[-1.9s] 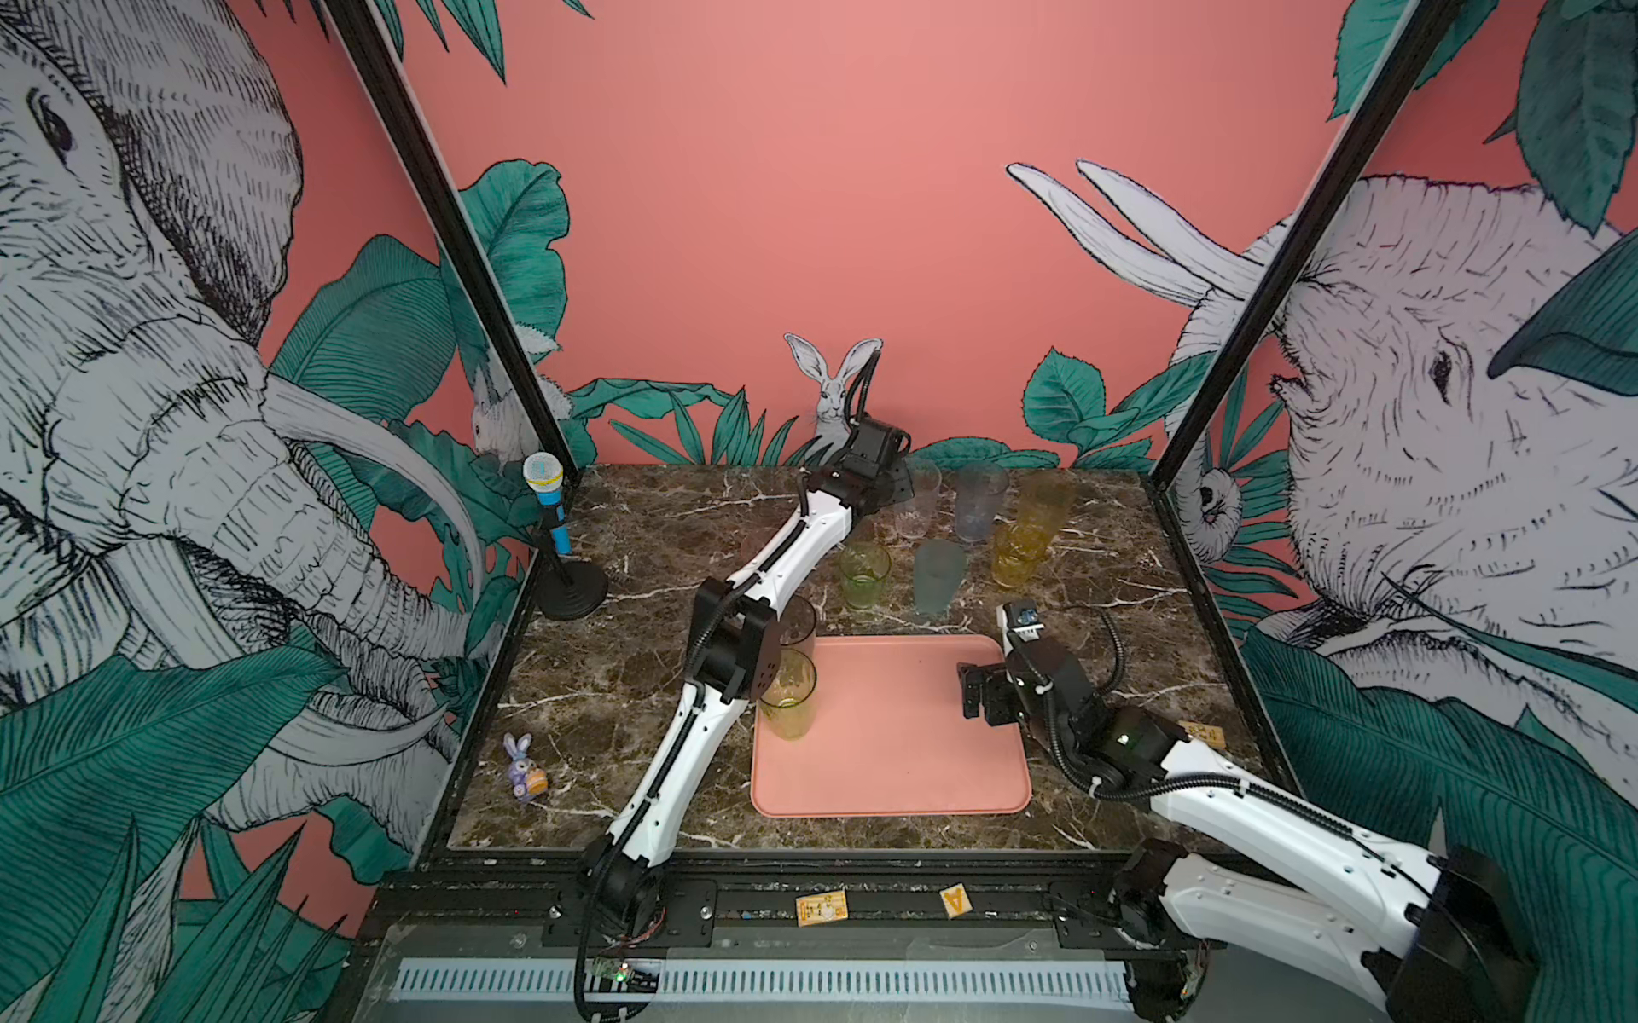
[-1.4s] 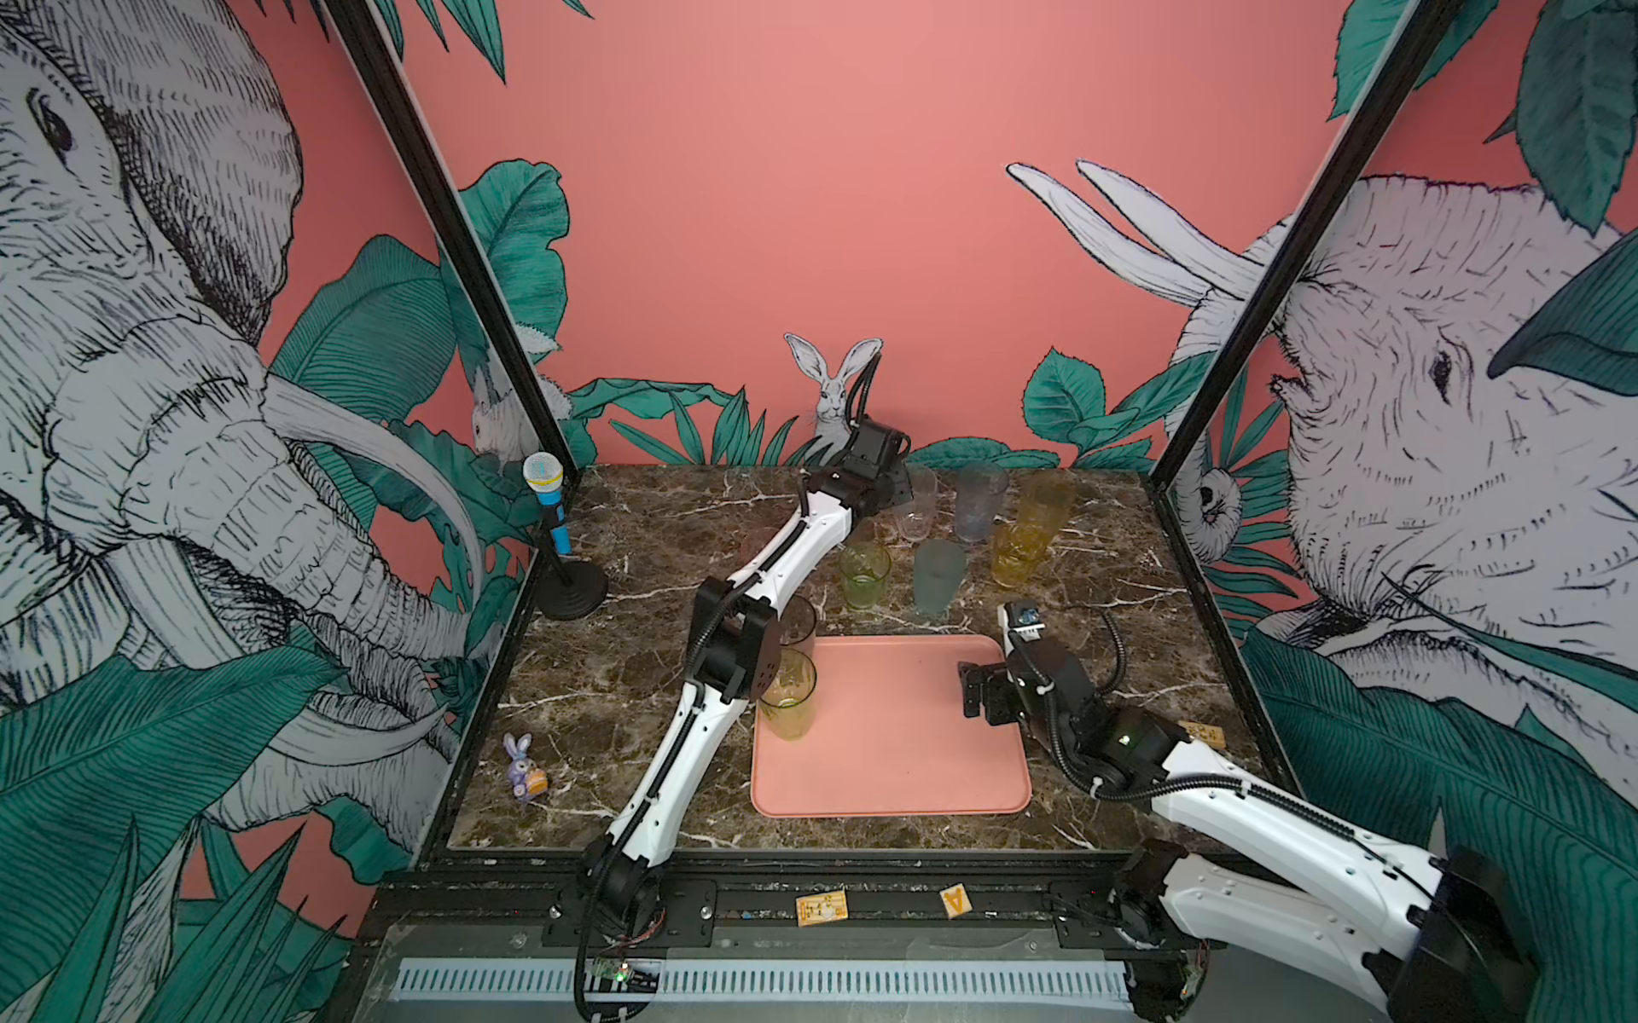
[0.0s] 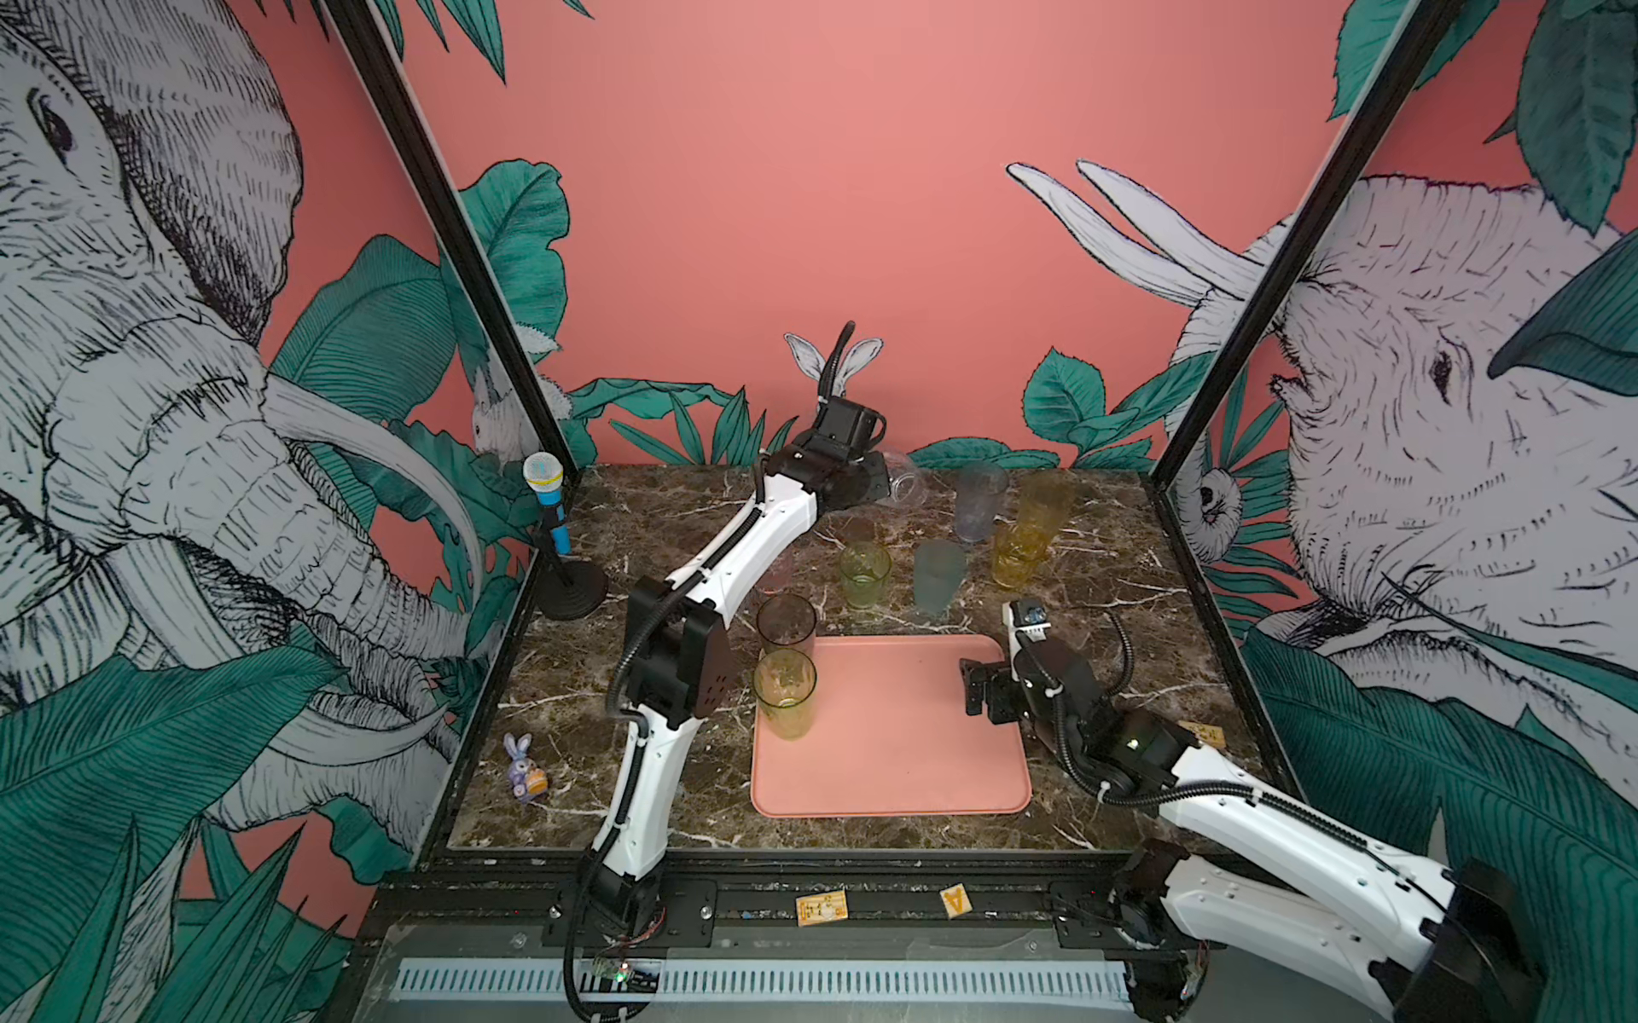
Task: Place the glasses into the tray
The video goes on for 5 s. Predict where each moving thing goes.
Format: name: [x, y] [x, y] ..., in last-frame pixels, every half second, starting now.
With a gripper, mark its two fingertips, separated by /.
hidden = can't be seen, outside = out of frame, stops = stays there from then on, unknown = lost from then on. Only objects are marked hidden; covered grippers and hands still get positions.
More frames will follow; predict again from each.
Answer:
clear pinkish glass: [898, 499] [875, 497] [835, 526] [801, 575] [783, 647] [764, 720] [756, 754] [769, 755] [781, 759] stops
robot's left gripper: [871, 481]/[875, 480] [846, 492]/[849, 491] [799, 517]/[804, 516] [762, 571]/[767, 571] [745, 648]/[750, 650] [731, 710]/[736, 712] [720, 742]/[725, 744] [736, 742]/[740, 744] [749, 749]/[753, 750] stops

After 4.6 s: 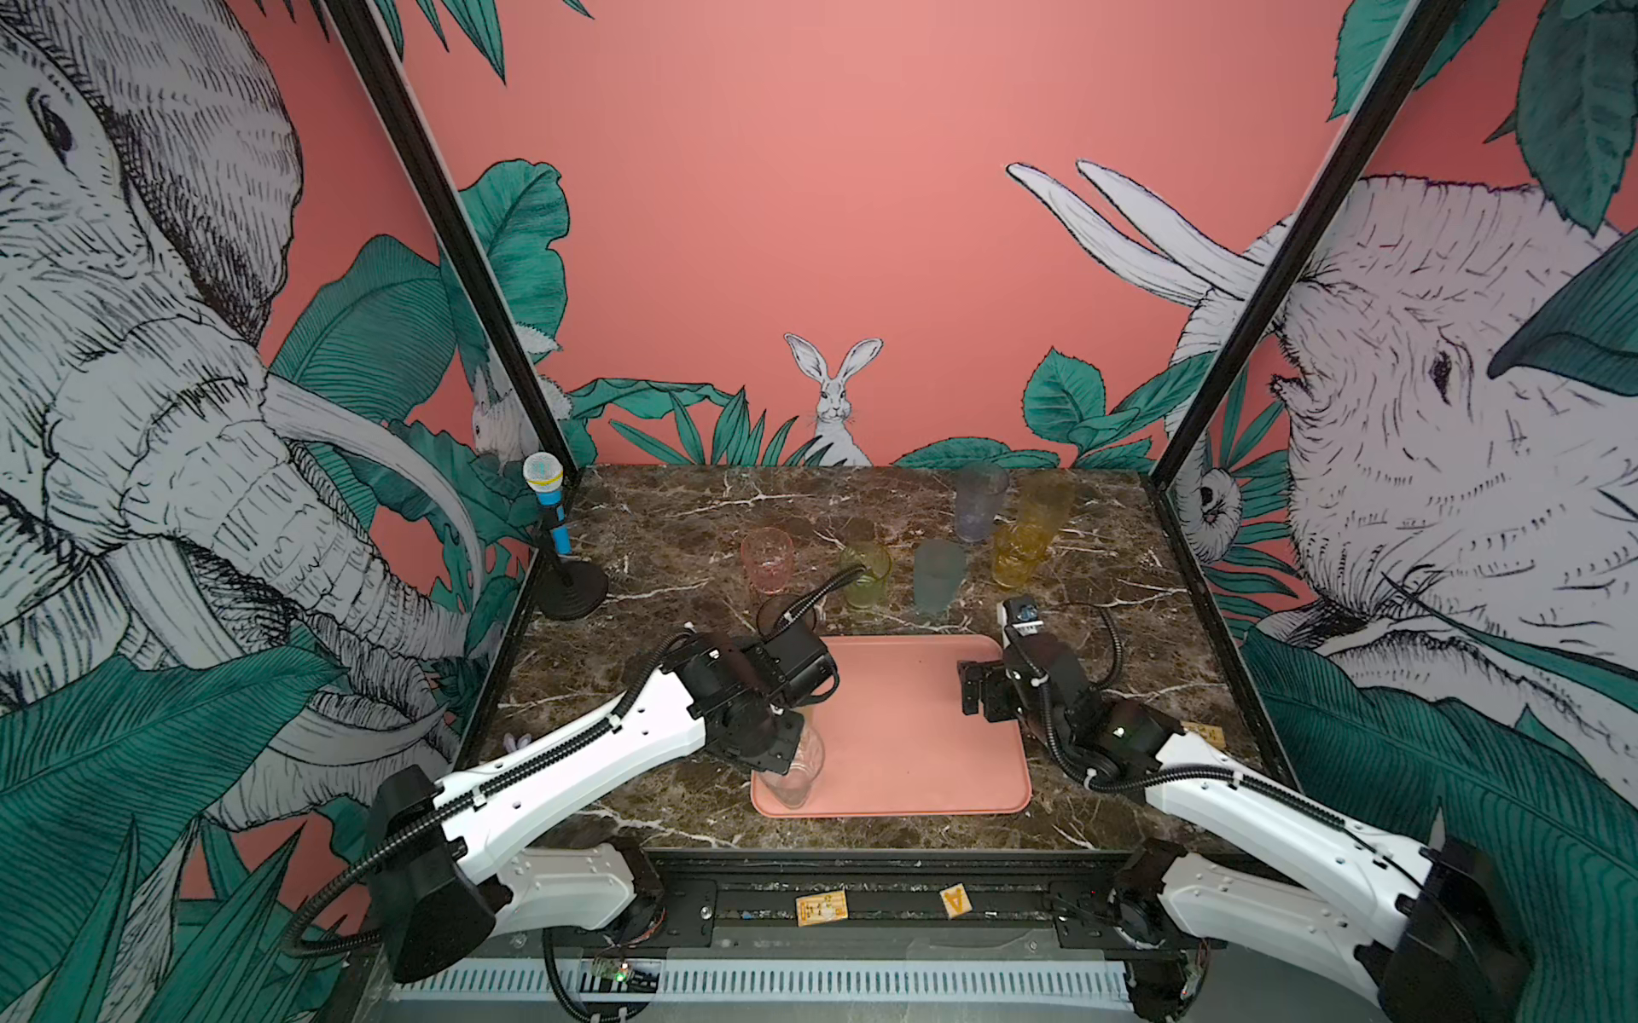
robot's left gripper: [761, 749]/[765, 751] [759, 750]/[763, 751] [757, 751]/[762, 753] [748, 743]/[766, 749] [745, 698]/[774, 706] [697, 646]/[744, 651] [663, 619]/[723, 622] [658, 614]/[720, 615] [661, 623]/[722, 623] [667, 632]/[721, 631] [673, 635]/[726, 635]
robot's right gripper: [959, 663]/[1019, 658] [960, 661]/[1021, 656] [961, 661]/[1021, 656] [961, 660]/[1021, 656] [963, 661]/[1023, 657] [987, 609]/[1054, 607] [1013, 525]/[1087, 527] [1009, 468]/[1075, 472] [993, 463]/[1052, 466] [987, 467]/[1032, 468] [986, 479]/[1014, 479]

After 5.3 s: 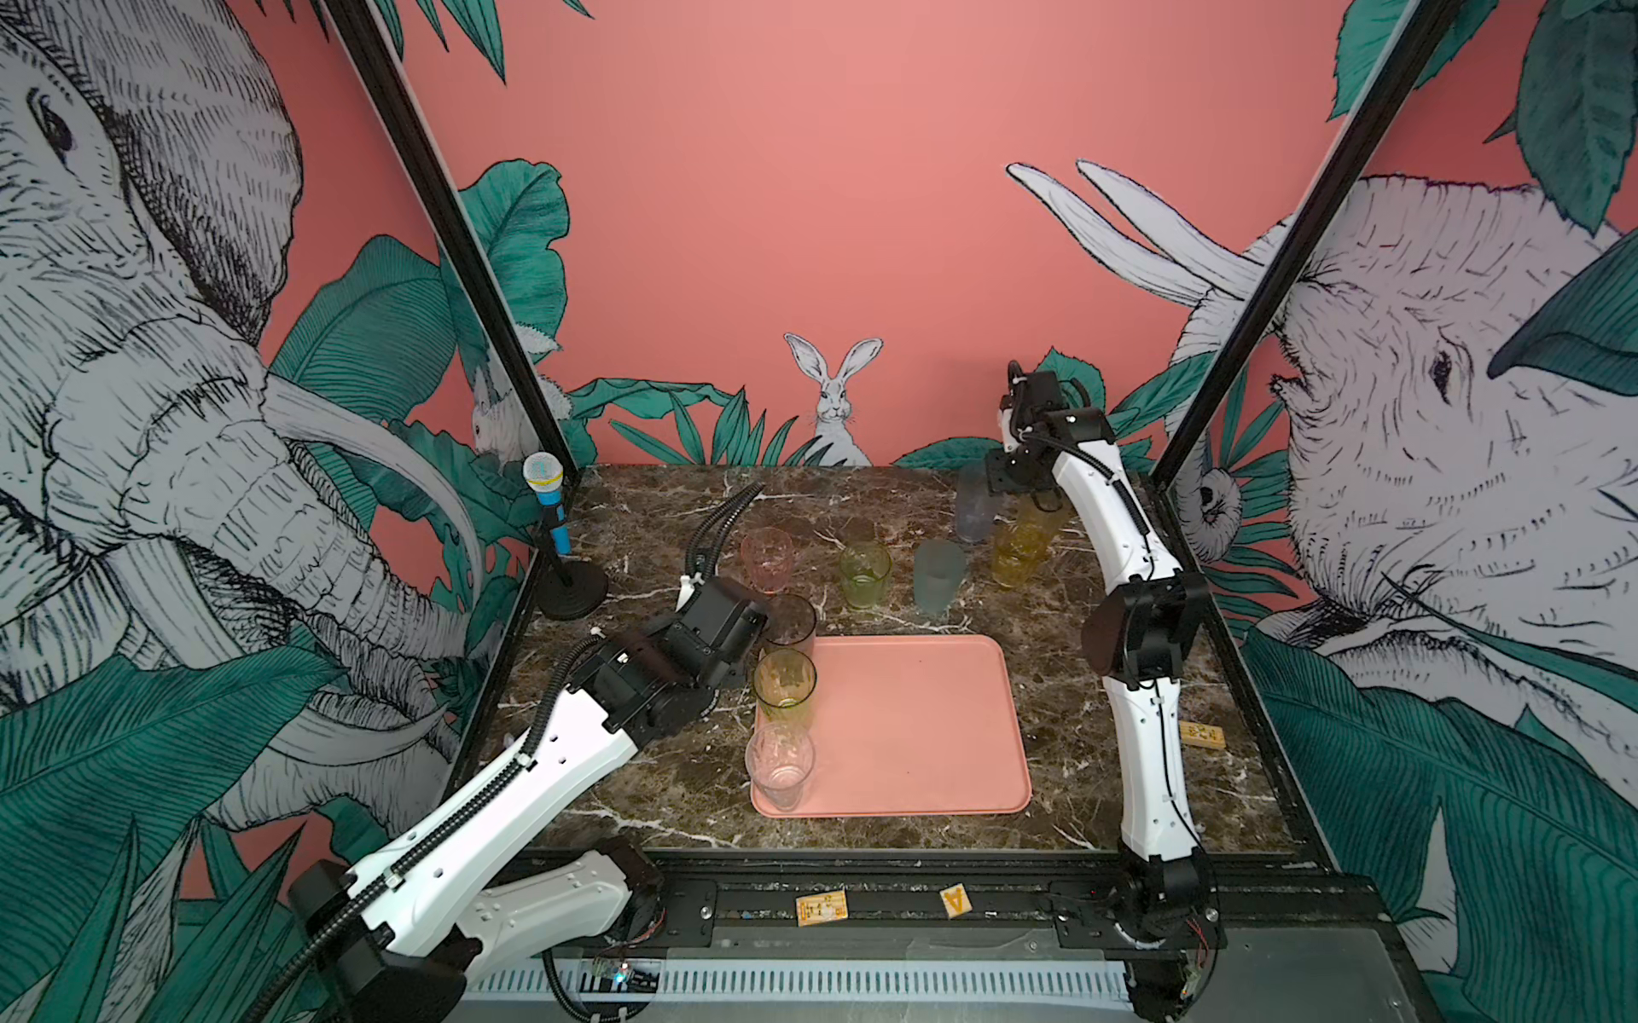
translucent blue-grey glass: [975, 504] [975, 504] [975, 504] [973, 506] [971, 506] [970, 506] [976, 497] [993, 477] [981, 491] [951, 542] [945, 593]
robot's left gripper: [678, 636]/[730, 636] [687, 632]/[738, 633] [688, 626]/[739, 627] [690, 624]/[741, 625] [692, 622]/[742, 623] [693, 622]/[742, 624] [693, 623]/[742, 623] [681, 625]/[732, 625] [661, 637]/[716, 633] [638, 636]/[703, 631] [632, 633]/[702, 629]
robot's right gripper: [988, 478]/[1016, 477] [988, 481]/[1016, 481] [987, 481]/[1012, 481] [987, 482]/[1009, 483] [989, 484]/[1001, 485] [991, 483]/[994, 483] [996, 481]/[998, 481] [1027, 438]/[1029, 438] [1007, 469]/[1009, 469] [977, 519]/[979, 518] [979, 571]/[981, 571]

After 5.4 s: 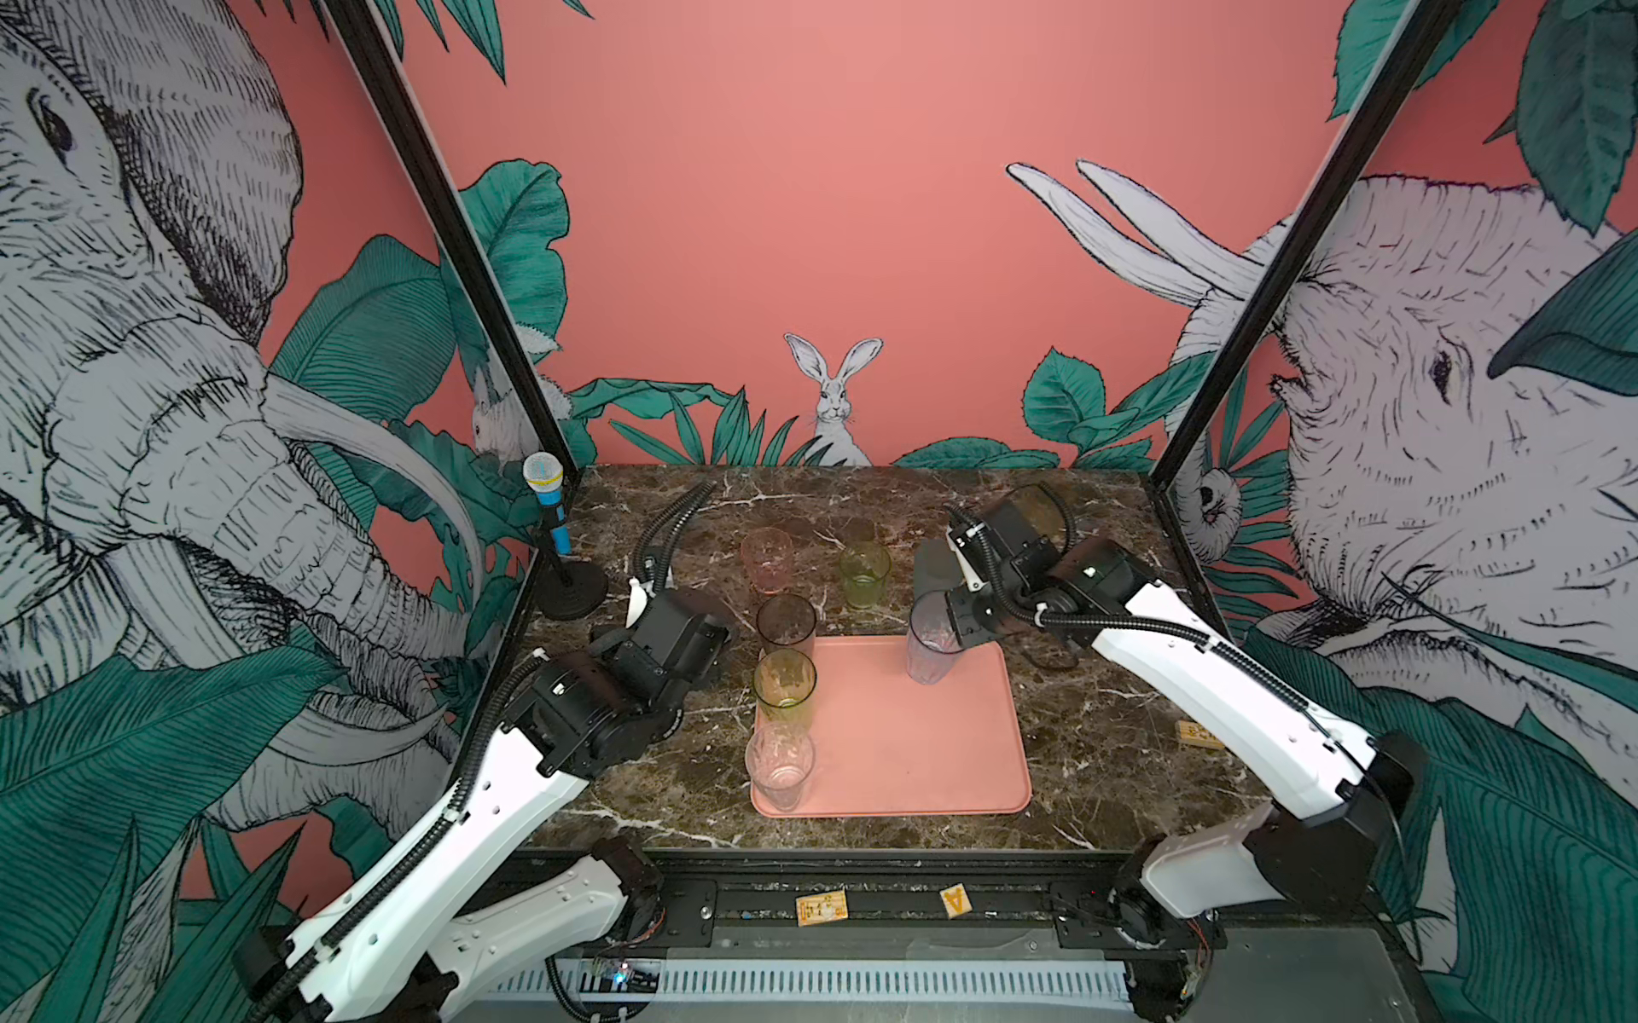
translucent blue-grey glass: [934, 637] [898, 639] [885, 639] stops
robot's right gripper: [959, 615]/[961, 614] [924, 618]/[926, 618] [907, 617]/[909, 616] [896, 622]/[898, 621] [893, 618]/[895, 618] [893, 616]/[895, 616] [883, 612]/[900, 608] [874, 595]/[909, 587] [911, 536]/[952, 532] [947, 504]/[987, 505] [956, 512]/[995, 514]

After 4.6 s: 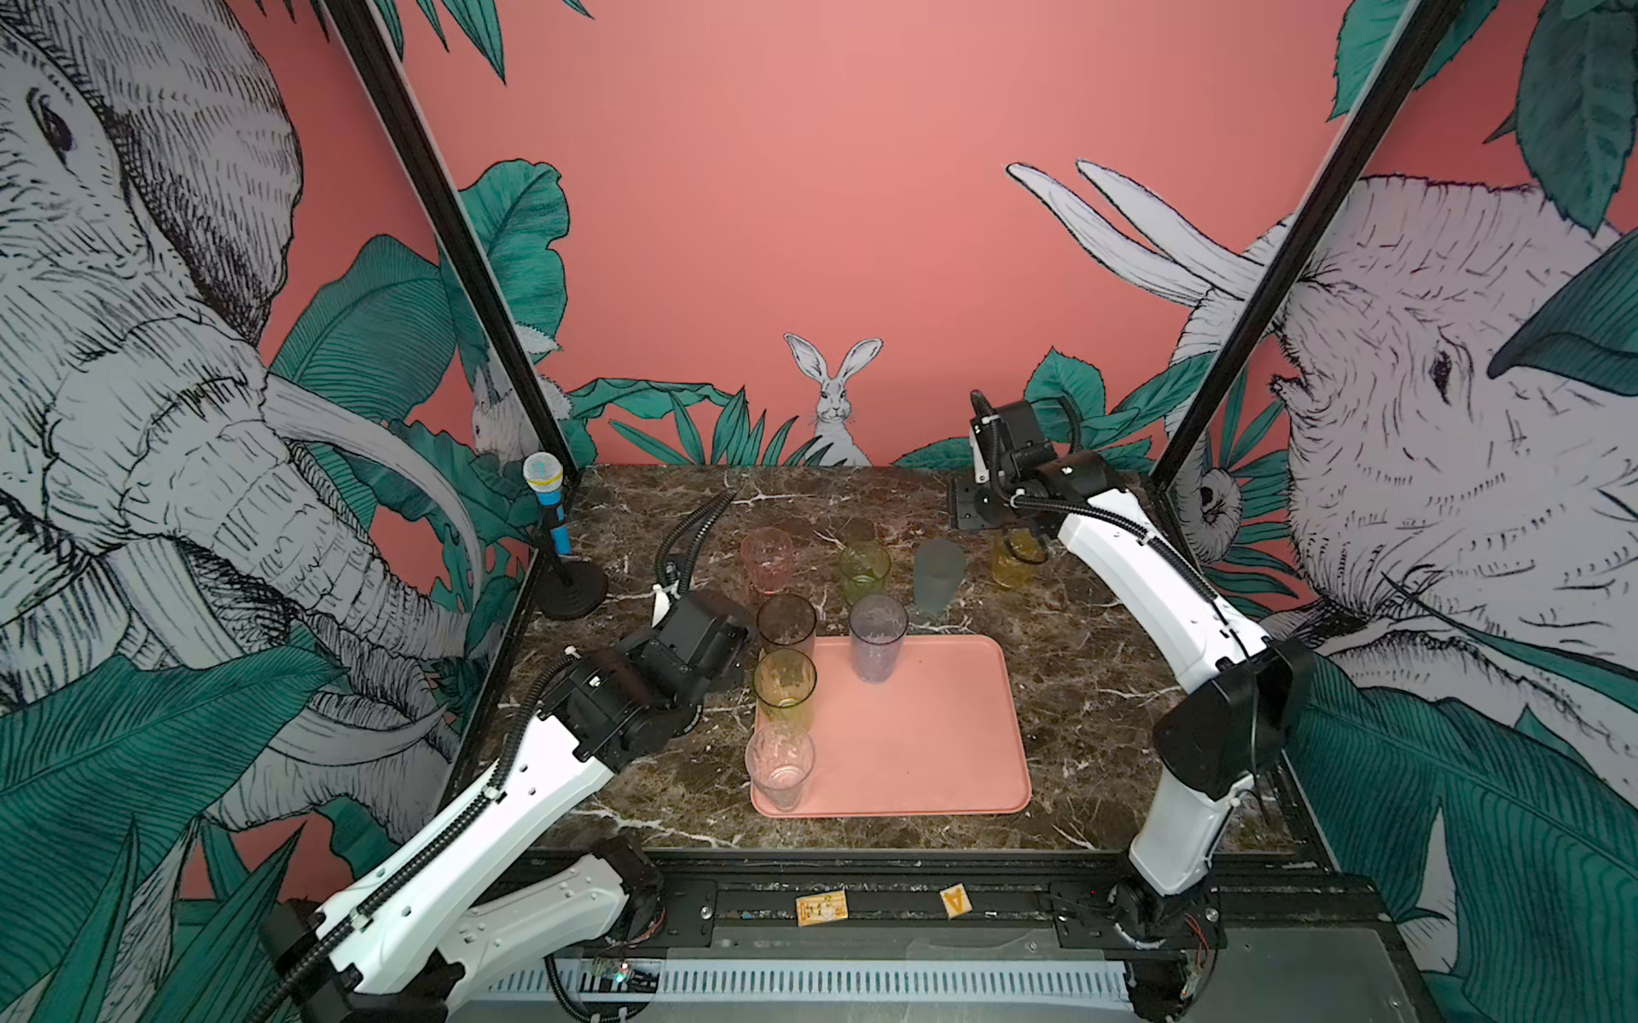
frosted teal glass: [937, 578] [937, 578] [937, 578] [937, 578] [937, 578] [940, 574] [941, 567] [961, 558] [984, 589] [978, 641] [969, 691]
robot's right gripper: [949, 504]/[989, 505] [956, 513]/[995, 515] [951, 535]/[989, 538] [946, 551]/[977, 554] [951, 561]/[967, 562] [957, 561]/[958, 561] [958, 556]/[959, 556] [987, 539]/[988, 539] [1016, 580]/[1017, 580] [1005, 632]/[1006, 632] [992, 679]/[994, 679]

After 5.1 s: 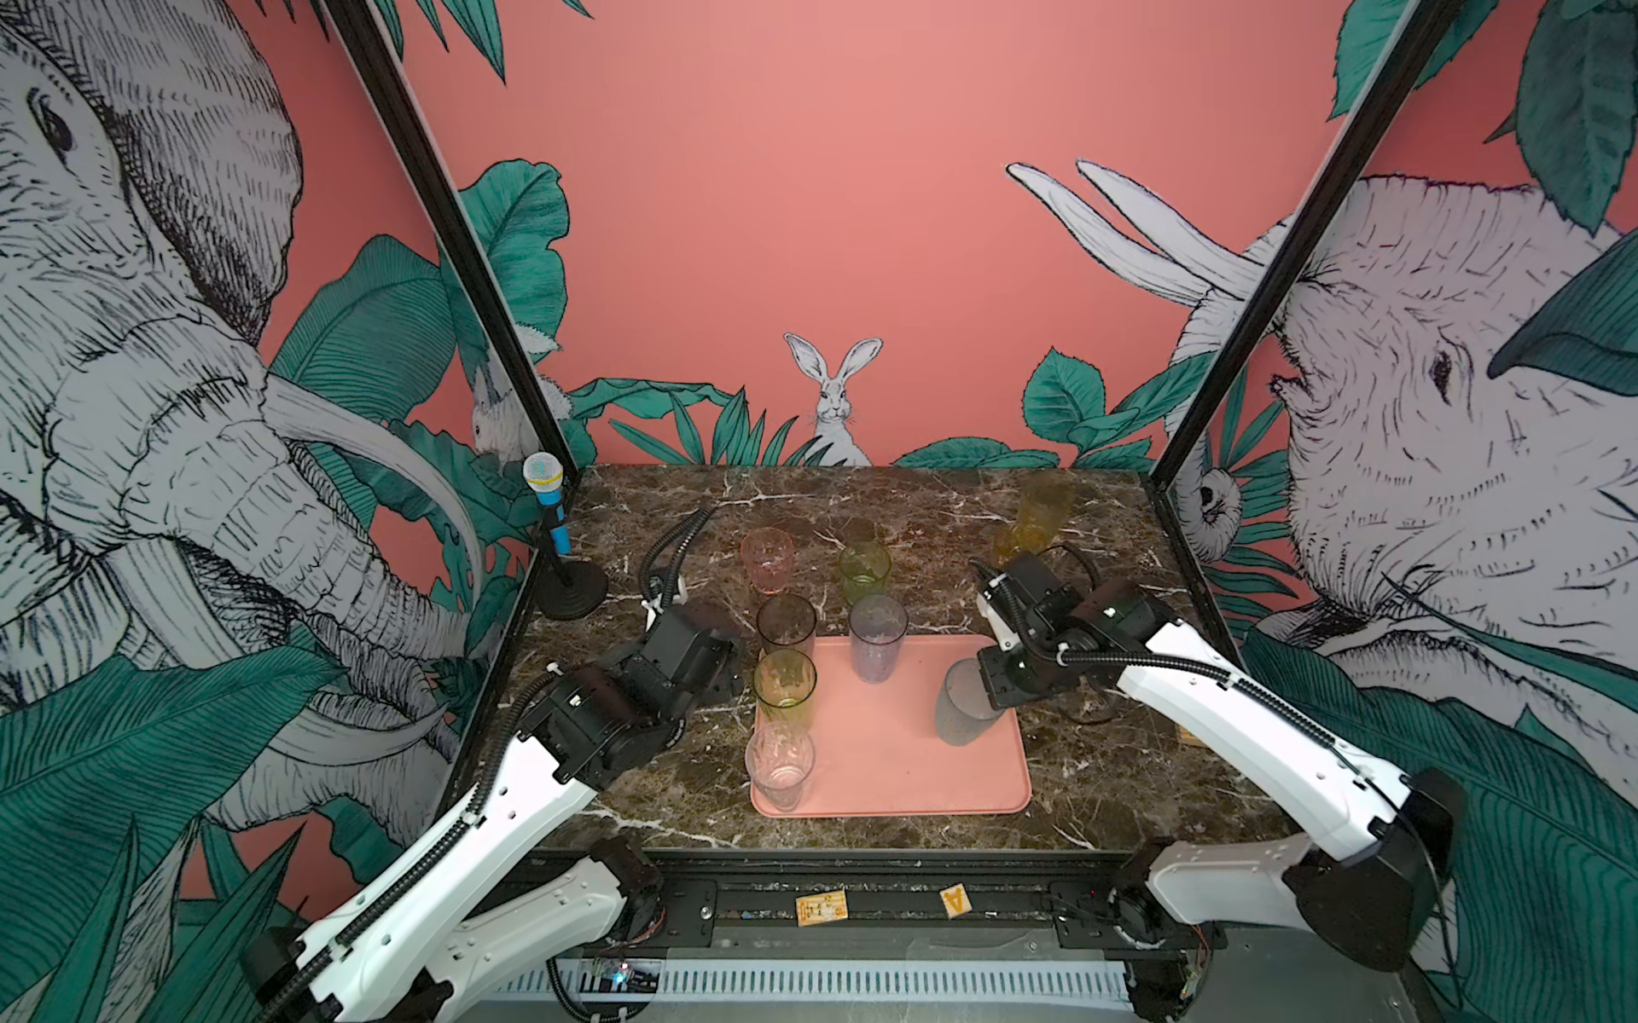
frosted teal glass: [967, 701] [934, 708] [899, 710] [887, 706] stops
robot's right gripper: [990, 686]/[991, 686] [958, 697]/[959, 697] [919, 698]/[920, 698] [906, 692]/[907, 691] [901, 695]/[902, 694] [892, 688]/[898, 686] [886, 691]/[904, 685] [880, 675]/[909, 667] [922, 662]/[961, 654] [981, 628]/[1027, 626] [1024, 569]/[1071, 574]

